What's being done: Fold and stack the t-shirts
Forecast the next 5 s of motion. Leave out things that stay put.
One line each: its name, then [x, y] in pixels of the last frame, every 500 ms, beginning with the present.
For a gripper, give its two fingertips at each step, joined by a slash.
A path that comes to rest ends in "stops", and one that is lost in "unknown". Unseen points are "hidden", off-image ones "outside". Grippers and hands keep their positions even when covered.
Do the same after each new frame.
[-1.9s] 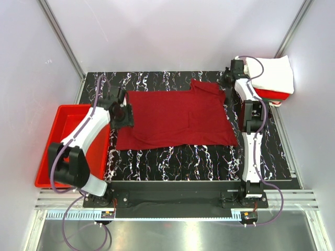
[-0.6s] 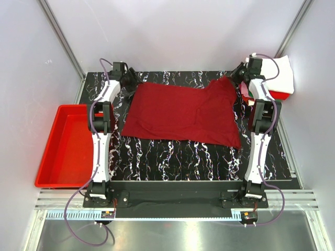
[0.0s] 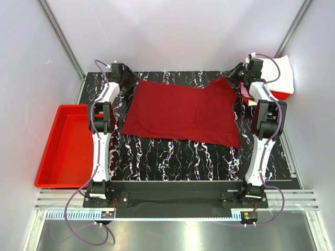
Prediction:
dark red t-shirt: [182, 112] [182, 112] [182, 112] [182, 112] [182, 111] [182, 113] [181, 117] [180, 120] stops
left gripper: [132, 89]/[139, 80] [134, 88]/[140, 80] [138, 85]/[141, 81] [139, 84]/[141, 82] [136, 84]/[138, 83] [136, 87]/[137, 85] [134, 91]/[135, 89] [131, 94]/[132, 93] [127, 98]/[130, 95] [123, 102]/[132, 95] [130, 90]/[143, 87]
right gripper: [225, 76]/[227, 79] [223, 77]/[226, 79] [222, 77]/[225, 79] [221, 75]/[224, 78] [220, 71]/[222, 74] [219, 79]/[221, 81] [222, 89]/[226, 94] [227, 99]/[232, 105] [230, 111]/[235, 117] [226, 125]/[236, 135] [223, 112]/[234, 122]

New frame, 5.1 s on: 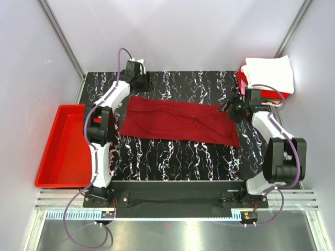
dark red t-shirt: [179, 121] [179, 121] [179, 121] [179, 121] [179, 121] [179, 121] [178, 121] [179, 128] [179, 137] stops
left gripper: [138, 93]/[151, 90] [132, 114]/[146, 111] [124, 122]/[139, 120] [120, 131]/[136, 129] [120, 133]/[136, 131] [126, 122]/[141, 120] [141, 112]/[154, 111] [155, 135]/[167, 135] [168, 167]/[180, 168] [168, 129]/[181, 129] [168, 103]/[181, 101]
right gripper: [219, 109]/[230, 119] [213, 107]/[223, 114] [207, 110]/[216, 115] [207, 115]/[213, 118] [197, 131]/[207, 135] [202, 130]/[216, 136] [204, 130]/[218, 137] [199, 115]/[209, 122] [191, 94]/[199, 100] [202, 95]/[213, 102] [210, 106]/[224, 114]

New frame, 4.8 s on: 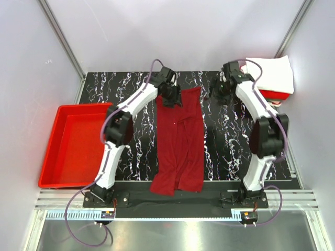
dark red t-shirt: [180, 140] [177, 136] [172, 119] [172, 119] [172, 119] [172, 119] [173, 125] [174, 123] [173, 114] [174, 111] [174, 111]
left gripper: [168, 107]/[181, 106] [169, 99]/[181, 95] [156, 88]/[169, 79] [141, 113]/[156, 106] [137, 160]/[150, 155] [145, 165]/[153, 161] [149, 168]/[152, 166] [149, 156]/[152, 154] [150, 130]/[153, 128] [148, 117]/[154, 114] [139, 115]/[151, 112]
right gripper: [209, 96]/[221, 104] [211, 119]/[228, 126] [206, 130]/[221, 138] [198, 149]/[208, 155] [195, 156]/[203, 159] [195, 157]/[200, 160] [199, 162]/[202, 164] [199, 150]/[201, 152] [195, 124]/[198, 126] [195, 110]/[201, 114] [196, 109]/[208, 114]

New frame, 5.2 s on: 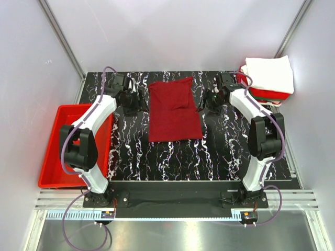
dark red t-shirt: [174, 111] [174, 111] [174, 111] [173, 111] [174, 130] [174, 135] [175, 130] [176, 120] [177, 118] [177, 120] [174, 132]
left gripper: [133, 115]/[148, 111] [138, 138]/[151, 133] [143, 142]/[154, 137] [151, 142]/[154, 140] [148, 156]/[151, 154] [144, 148]/[146, 146] [145, 125]/[148, 123] [135, 111]/[147, 104] [141, 108]/[157, 101] [151, 110]/[168, 105] [150, 121]/[167, 117]
right gripper: [198, 110]/[212, 114] [198, 131]/[210, 137] [196, 134]/[206, 140] [195, 135]/[198, 137] [198, 149]/[201, 151] [199, 141]/[202, 144] [199, 119]/[202, 121] [196, 98]/[208, 104] [191, 98]/[203, 106] [185, 106]/[194, 113] [180, 121]/[192, 128]

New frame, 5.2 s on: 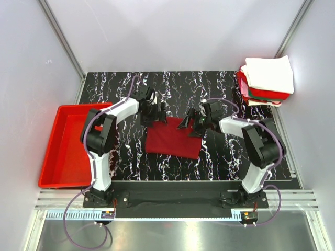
dark red t-shirt: [173, 138] [171, 136] [171, 136] [166, 139] [163, 142] [179, 134] [212, 111] [237, 91] [240, 68] [251, 64] [261, 59]
left gripper: [149, 126]/[166, 123] [137, 114]/[157, 114] [134, 126]/[153, 125] [136, 130]/[153, 129] [134, 130]/[153, 130] [127, 129]/[146, 129] [123, 139]/[141, 139] [125, 140]/[142, 140] [126, 141]/[143, 141] [128, 142]/[145, 142] [129, 143]/[146, 144]
right gripper: [177, 128]/[191, 135] [196, 119]/[210, 127] [188, 119]/[201, 129] [179, 123]/[192, 130] [179, 131]/[185, 135] [193, 122]/[196, 124] [217, 97]/[220, 99] [235, 76]/[238, 78] [240, 49]/[243, 51] [251, 42]/[254, 45] [266, 36]/[269, 39]

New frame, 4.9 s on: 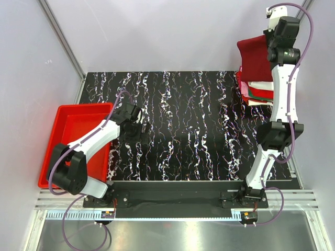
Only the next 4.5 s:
dark red t-shirt: [261, 58] [263, 63] [267, 69] [267, 71] [269, 71] stops
left gripper: [129, 143]/[146, 144] [129, 144]/[147, 145] [130, 145]/[147, 146] [130, 146]/[148, 147] [129, 143]/[146, 144] [127, 142]/[143, 144] [126, 144]/[143, 145] [125, 144]/[142, 146] [123, 143]/[140, 145] [118, 143]/[134, 143]
right gripper: [265, 36]/[269, 38] [271, 40]/[274, 43] [286, 49]/[287, 53] [274, 68]/[284, 72] [300, 41]/[310, 45] [247, 68]/[257, 72] [269, 67]/[278, 73] [263, 61]/[273, 66] [248, 47]/[259, 53] [241, 93]/[253, 100]

